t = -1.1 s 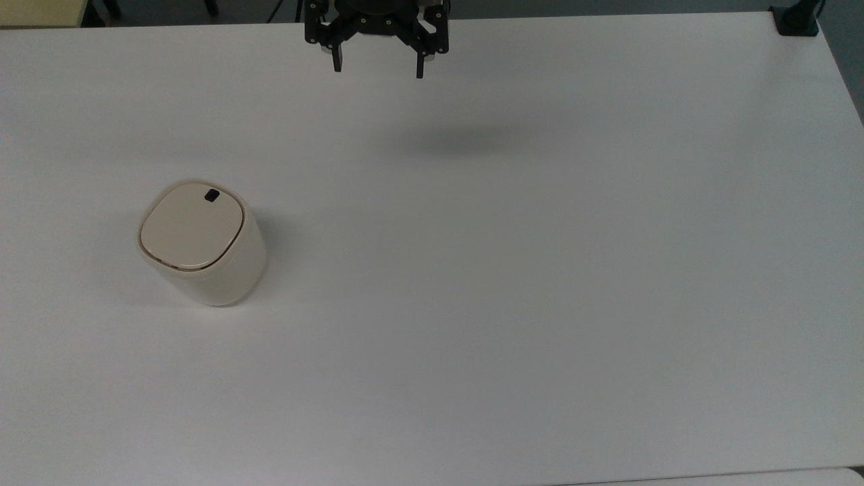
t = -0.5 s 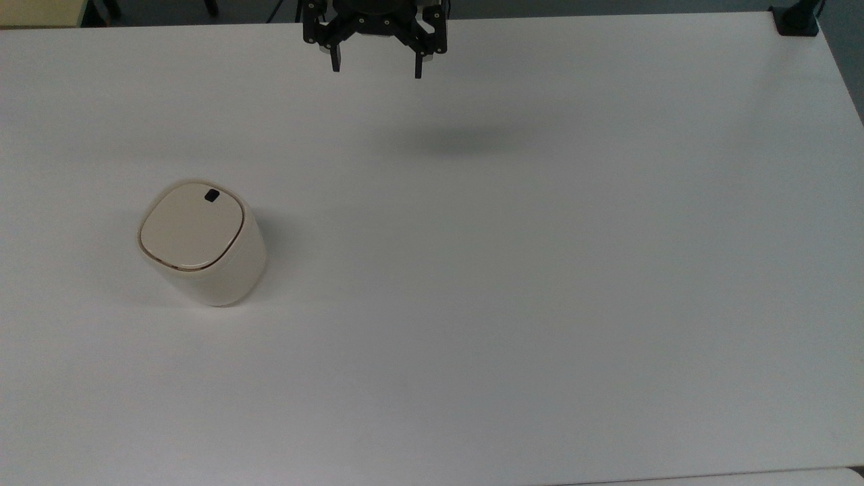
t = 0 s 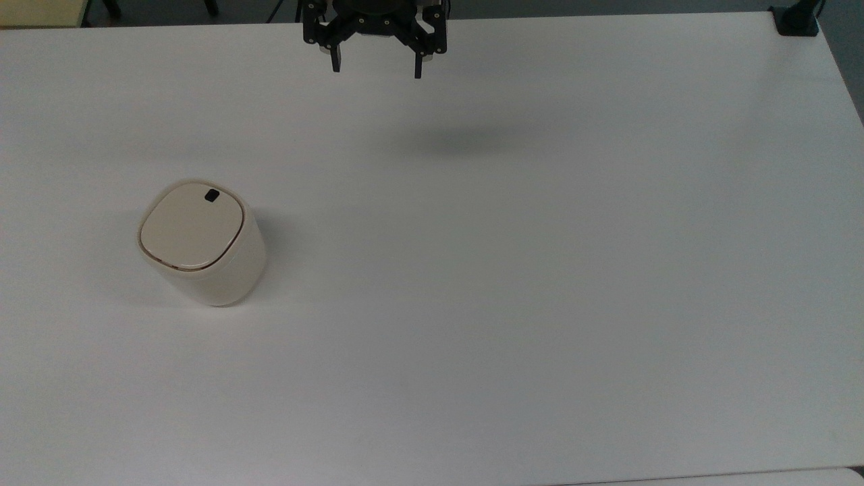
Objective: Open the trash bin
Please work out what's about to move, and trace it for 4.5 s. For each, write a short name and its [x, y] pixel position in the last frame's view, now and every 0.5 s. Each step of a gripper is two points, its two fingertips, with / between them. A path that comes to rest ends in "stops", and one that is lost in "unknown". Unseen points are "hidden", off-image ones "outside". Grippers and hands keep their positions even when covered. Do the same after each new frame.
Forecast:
beige trash bin lid: [192, 225] [192, 225] [192, 225] [192, 225] [192, 225] [191, 226] [179, 230] [160, 234] stops
gripper: [341, 67]/[415, 73] [363, 77]/[391, 79] [368, 81]/[368, 81] [276, 108]/[277, 108] [209, 176]/[209, 177] [207, 197]/[208, 198] [198, 193]/[198, 193] [280, 135]/[281, 136] [338, 63]/[345, 64] [326, 58]/[373, 60]

